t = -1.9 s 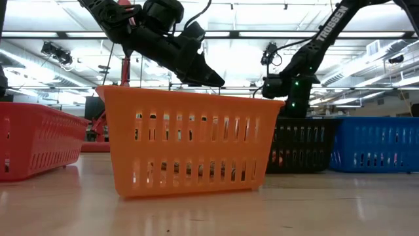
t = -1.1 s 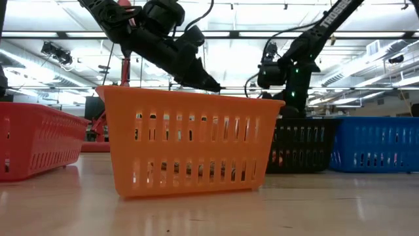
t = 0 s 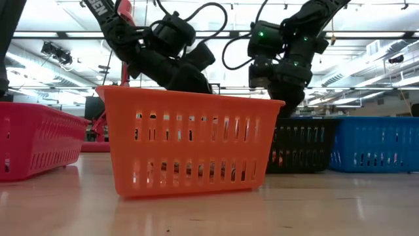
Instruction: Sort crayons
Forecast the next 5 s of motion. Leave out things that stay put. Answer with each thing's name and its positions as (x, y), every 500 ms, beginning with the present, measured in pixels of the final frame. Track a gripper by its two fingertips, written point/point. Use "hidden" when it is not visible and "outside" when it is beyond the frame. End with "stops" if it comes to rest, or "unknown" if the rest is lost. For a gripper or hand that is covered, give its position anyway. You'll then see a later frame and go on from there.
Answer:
orange plastic basket: (190, 141) (190, 141) (181, 141) (164, 141) (146, 140) (139, 140) stops
black plastic basket: (295, 146) (295, 146) (297, 146) (301, 146) (304, 146) stops
blue plastic basket: (377, 144) (377, 144) (380, 145) (384, 145) (388, 145) stops
robot's right gripper: (272, 130)/(272, 133) (265, 127)/(264, 129) (272, 143)/(270, 144) (281, 142)/(277, 144) (265, 141)/(263, 141) (268, 160)/(266, 159) (273, 161)/(272, 161) (268, 149)/(267, 149) (263, 132)/(263, 132) (269, 106)/(268, 107) (279, 68)/(274, 70)

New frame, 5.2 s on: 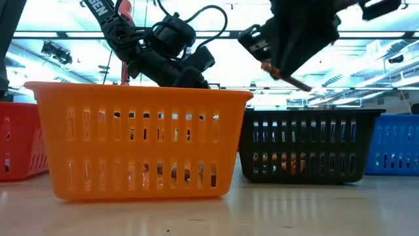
blue plastic basket: (390, 145) (390, 145) (394, 145) (401, 145) stops
robot's left gripper: (229, 114)/(229, 114) (229, 114)/(229, 114) (230, 114)/(230, 113) (230, 113)/(229, 113) (227, 88)/(225, 85) (208, 90)/(207, 87) (165, 68)/(164, 65) (138, 66)/(136, 62) (118, 59)/(115, 54) (115, 58)/(111, 53) (115, 54)/(111, 48)
robot's right gripper: (284, 74)/(278, 76) (281, 101)/(272, 100) (314, 136)/(311, 136) (327, 137)/(322, 138) (292, 95)/(291, 96) (291, 71)/(291, 73) (305, 60)/(305, 62) (323, 45)/(323, 49) (332, 33)/(332, 37) (328, 37)/(329, 41) (322, 72)/(323, 76)

